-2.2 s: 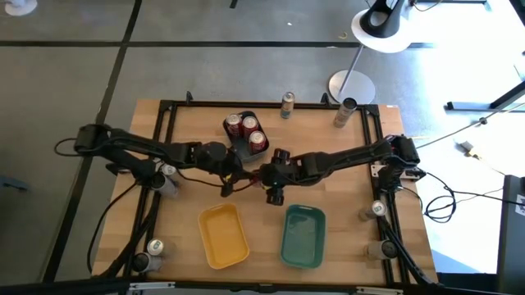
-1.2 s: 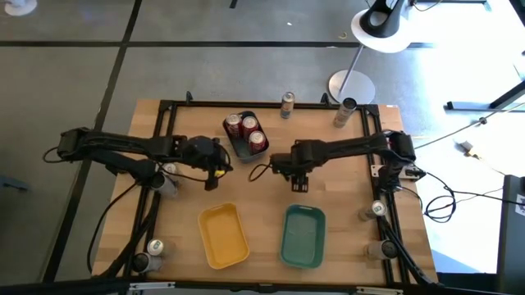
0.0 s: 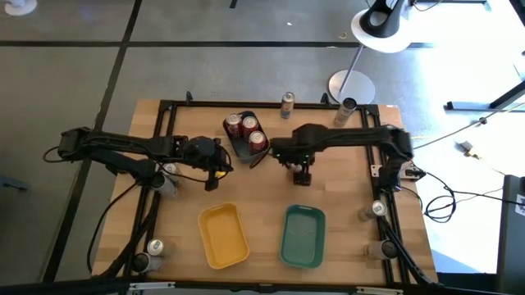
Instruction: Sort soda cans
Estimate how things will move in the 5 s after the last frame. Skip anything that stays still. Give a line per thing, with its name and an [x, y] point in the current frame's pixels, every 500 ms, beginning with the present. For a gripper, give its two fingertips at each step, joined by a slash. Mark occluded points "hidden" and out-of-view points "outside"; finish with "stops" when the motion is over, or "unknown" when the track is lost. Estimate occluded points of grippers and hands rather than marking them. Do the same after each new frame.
red soda can: [294, 168] [295, 170] [295, 170] [295, 170] [294, 170] [288, 166] [281, 161] [266, 154] [251, 146] [242, 142] [242, 144]
robot's left gripper: [233, 170]/[232, 170] [232, 170]/[232, 170] [232, 170]/[232, 170] [232, 170]/[232, 170] [229, 168]/[229, 169] [231, 165]/[231, 166] [248, 161]/[248, 162] [237, 163]/[237, 164] [213, 151]/[213, 151] stops
robot's right gripper: [302, 176]/[304, 156] [293, 162]/[302, 145] [293, 166]/[302, 150] [293, 173]/[301, 156] [287, 175]/[295, 159] [286, 171]/[293, 159] [277, 163]/[284, 151] [267, 156]/[274, 143] [240, 141]/[249, 128] [238, 145]/[246, 133] [238, 149]/[247, 136]

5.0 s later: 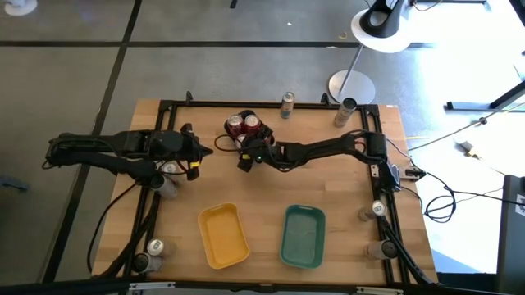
robot's right gripper: [238, 149]/[247, 136] [239, 149]/[247, 136] [237, 149]/[246, 135] [238, 149]/[247, 134] [237, 148]/[247, 133] [236, 141]/[247, 124] [243, 153]/[252, 135] [255, 163]/[259, 145] [253, 155]/[258, 138] [248, 148]/[255, 130] [247, 147]/[254, 129]

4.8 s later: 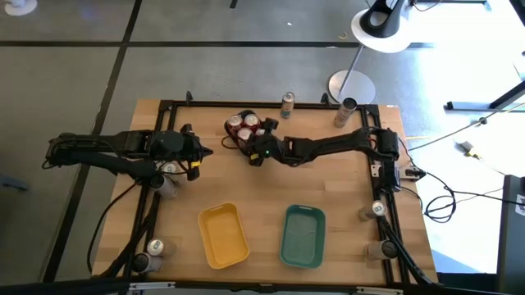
robot's left gripper: [212, 152]/[213, 152] [213, 151]/[213, 151] [213, 151]/[214, 151] [215, 148]/[216, 152] [223, 147]/[227, 158] [230, 149]/[233, 159] stops
robot's right gripper: [247, 143]/[254, 125] [258, 154]/[266, 134] [293, 159]/[304, 140] [295, 163]/[307, 146] [287, 172]/[298, 155] [295, 178]/[302, 160] [341, 190]/[346, 170] [358, 199]/[364, 179] [350, 199]/[360, 182] [355, 199]/[367, 183] [368, 208]/[383, 193]

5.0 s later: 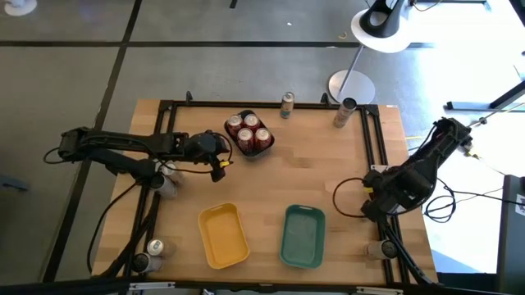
green bin: [303, 236] [303, 236] [303, 236] [303, 236] [303, 236] [303, 236] [303, 236] [305, 228] [312, 197] [317, 182] [317, 182]
robot's right gripper: [370, 208]/[385, 194] [371, 209]/[388, 200] [366, 214]/[382, 205] [370, 213]/[381, 206] [362, 214]/[371, 208] [325, 206]/[331, 197] [308, 221]/[313, 209] [313, 216]/[316, 203] [316, 188]/[318, 176] [332, 173]/[335, 161] [329, 177]/[333, 165]

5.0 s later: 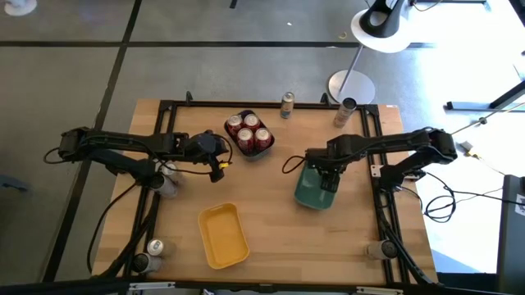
slim silver can: [287, 105] [287, 105] [287, 105] [287, 105] [287, 105] [287, 105] [287, 105] [287, 104] [287, 103] [298, 113] [309, 140]
robot's right gripper: [330, 177]/[333, 165] [332, 179]/[336, 163] [322, 163]/[328, 146] [291, 123]/[303, 109] [284, 92]/[299, 85] [282, 93]/[297, 89] [282, 100]/[296, 96] [283, 103]/[293, 99] [282, 100]/[291, 95] [294, 116]/[304, 110] [306, 143]/[316, 137]

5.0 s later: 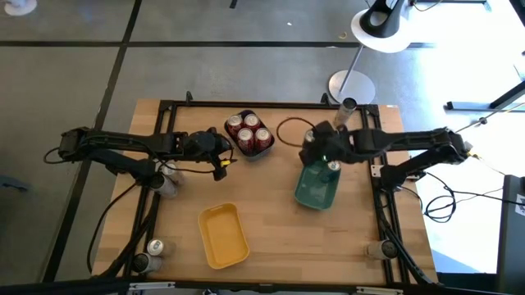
slim silver can: [309, 140] [311, 157] [307, 166] hidden hidden hidden hidden hidden hidden hidden hidden
robot's left gripper: [234, 149]/[237, 159] [234, 148]/[237, 159] [234, 148]/[237, 159] [234, 148]/[237, 159] [234, 148]/[237, 159] [235, 148]/[238, 159] [235, 148]/[238, 159] [235, 148]/[237, 159] [230, 134]/[235, 144] [215, 123]/[225, 139] [183, 143]/[194, 162]
robot's right gripper: [306, 143]/[316, 137] [307, 153]/[318, 147] [304, 156]/[315, 151] [304, 160]/[315, 156] [303, 163]/[314, 159] [303, 163]/[319, 158] [305, 159]/[321, 153] [296, 147]/[312, 138] [288, 147]/[304, 137] stops

